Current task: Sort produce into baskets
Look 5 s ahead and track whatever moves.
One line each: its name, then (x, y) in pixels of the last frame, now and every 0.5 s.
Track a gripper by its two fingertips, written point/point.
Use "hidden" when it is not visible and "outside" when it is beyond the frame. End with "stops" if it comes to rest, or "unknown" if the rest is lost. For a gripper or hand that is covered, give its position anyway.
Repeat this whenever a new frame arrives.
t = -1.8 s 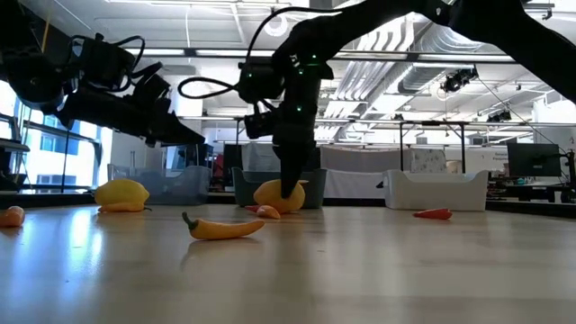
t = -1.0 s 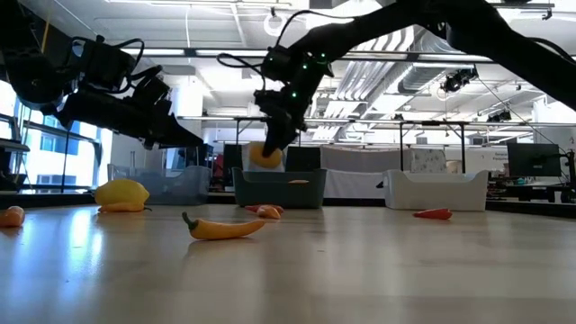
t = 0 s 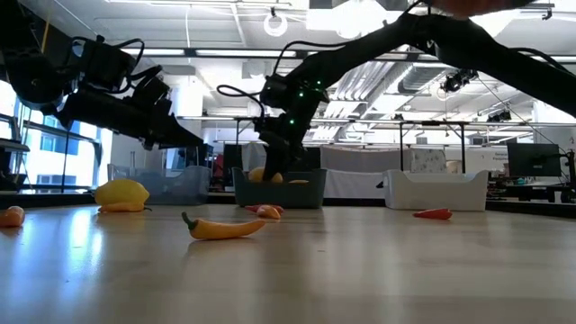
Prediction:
golden yellow lemon: (265, 179) (258, 191) stops
bright yellow lemon: (121, 194) (121, 194) (121, 194) (121, 194) (121, 194) (121, 194) (132, 194) (160, 183) (251, 139) (272, 157) (279, 172)
robot's left gripper: (203, 143)/(203, 143) (200, 151)/(201, 150) (203, 152)/(204, 151) (198, 151)/(198, 151) (158, 145)/(158, 145) (119, 166)/(119, 166) (124, 188)/(123, 192) (148, 183)/(148, 185) (252, 140)/(256, 139) (274, 164)/(275, 166) (272, 164)/(271, 169)
robot's right gripper: (267, 180)/(273, 180) (267, 179)/(276, 177) (258, 146)/(259, 146) (251, 140)/(251, 140) (307, 132)/(307, 132) (321, 140)/(321, 140) stops

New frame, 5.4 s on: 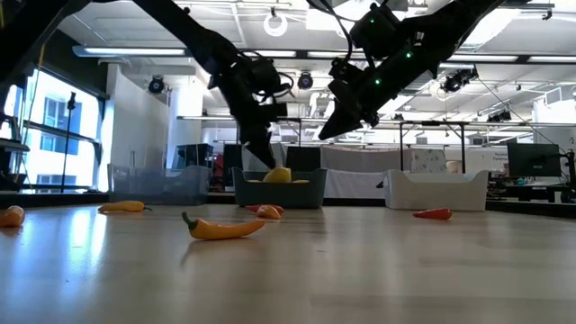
bright yellow lemon: (277, 179) (276, 190) stops
yellow chili pepper: (123, 207) (123, 207) (123, 207) (123, 207) (123, 207) (123, 207) (123, 207) (138, 194) (153, 180) (183, 150) (179, 169)
robot's left gripper: (272, 163)/(272, 167) (277, 174)/(277, 174) (287, 157)/(287, 157) (262, 123)/(262, 123) (213, 137)/(213, 137) (124, 170)/(125, 170) (105, 196)/(107, 198) (103, 209)/(102, 210) (137, 185)/(137, 185) (177, 156)/(177, 156) (174, 173)/(174, 173)
robot's right gripper: (320, 138)/(320, 138) (319, 138)/(319, 138) (319, 138)/(319, 138) (326, 152)/(326, 152) (316, 162)/(316, 162) stops

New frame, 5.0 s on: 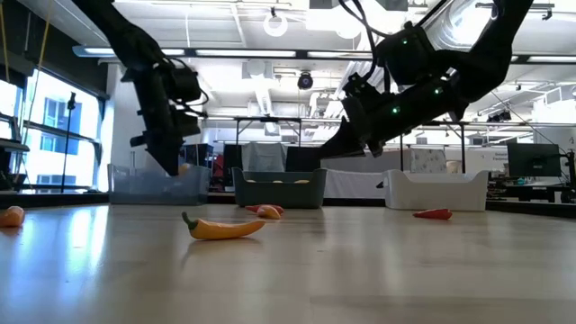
yellow chili pepper: (179, 169) (180, 198) stops
red chili pepper: (434, 214) (434, 214) (434, 214) (434, 214) (418, 210) (327, 168) (246, 142) (199, 142) (196, 146) (193, 161) (180, 199)
robot's left gripper: (174, 173)/(174, 173) (174, 169)/(178, 170) (193, 123)/(193, 123) (232, 110)/(232, 110) (222, 118)/(222, 118) (201, 104)/(201, 104) (195, 87)/(195, 87) (185, 76)/(185, 76) stops
robot's right gripper: (316, 158)/(316, 158) (316, 159)/(316, 159) (334, 180)/(334, 180) (414, 210)/(421, 210) (432, 216)/(434, 216) (322, 155)/(323, 155) (225, 134)/(225, 134) (194, 139)/(194, 140) (197, 148)/(197, 148) (193, 160)/(195, 161) (186, 147)/(199, 152)

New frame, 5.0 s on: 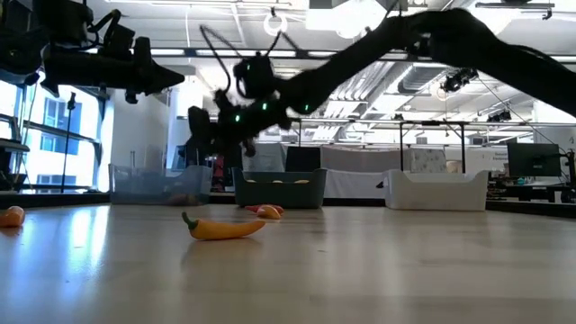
orange chili pepper: (11, 217) (11, 217) (11, 217) (11, 217) (11, 217) (17, 217) (92, 190) (176, 164) (178, 169) (175, 186) (175, 198)
robot's left gripper: (185, 78)/(185, 78) (183, 78)/(183, 78) (194, 77)/(194, 77) (156, 109)/(156, 109) (73, 160)/(56, 154) (32, 220)/(2, 215) (73, 194)/(72, 194) (185, 160)/(185, 160) (171, 163)/(171, 163) (172, 174)/(178, 174) (202, 137)/(202, 137)
robot's right gripper: (186, 147)/(199, 152) (196, 151)/(196, 151) (262, 138)/(262, 138) (306, 144)/(306, 144) (306, 147)/(306, 147) (306, 148)/(306, 148) (307, 151)/(307, 151) (307, 150)/(307, 150) (307, 150)/(307, 150) (312, 160)/(312, 160) (290, 160)/(295, 163)

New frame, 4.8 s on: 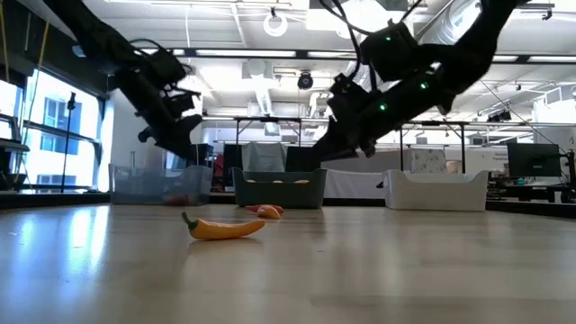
red chili pepper: (265, 210) (265, 210) (258, 201) (235, 178) (194, 144) (185, 157) (177, 184) (173, 201) stops
robot's left gripper: (190, 158)/(194, 158) (210, 105)/(210, 105) (200, 97)/(200, 97) (188, 87)/(188, 87) (179, 73)/(179, 73) (177, 69)/(177, 69) (178, 71)/(178, 71) (178, 72)/(178, 72) (179, 71)/(179, 71) (179, 74)/(179, 74) (180, 82)/(180, 82)
robot's right gripper: (306, 160)/(309, 161) (269, 184)/(274, 187) (265, 213)/(266, 213) (234, 162)/(234, 162) (190, 144)/(190, 144) (184, 152)/(185, 153) (180, 154)/(190, 157) (189, 149)/(190, 149) (209, 156)/(209, 156) (326, 155)/(326, 155) (484, 154)/(484, 154)

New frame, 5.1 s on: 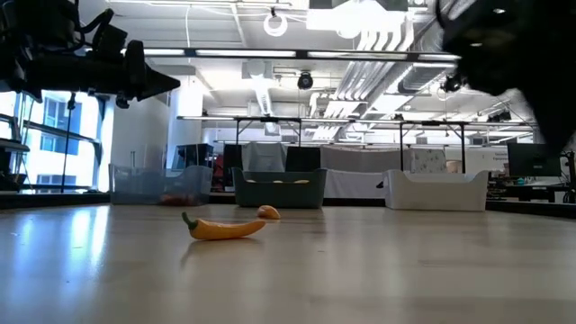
orange chili pepper: hidden hidden hidden (556, 121) (403, 136) (275, 146) (232, 148) (196, 157) (189, 192) (187, 199) (187, 199)
robot's left gripper: (180, 83)/(180, 83) (181, 87)/(181, 87) (181, 88)/(181, 88) (181, 87)/(181, 87) (181, 87)/(181, 87) (182, 83)/(182, 83) (181, 78)/(181, 78) (181, 79)/(181, 79) (189, 84)/(189, 84) (177, 68)/(177, 68) (138, 96)/(138, 96)
robot's right gripper: (551, 153)/(551, 153) outside outside outside (379, 158)/(379, 159) (242, 144)/(242, 144) (197, 144)/(197, 144) (190, 152)/(196, 156) (191, 146)/(198, 150) (185, 151)/(185, 151) (264, 125)/(264, 125)

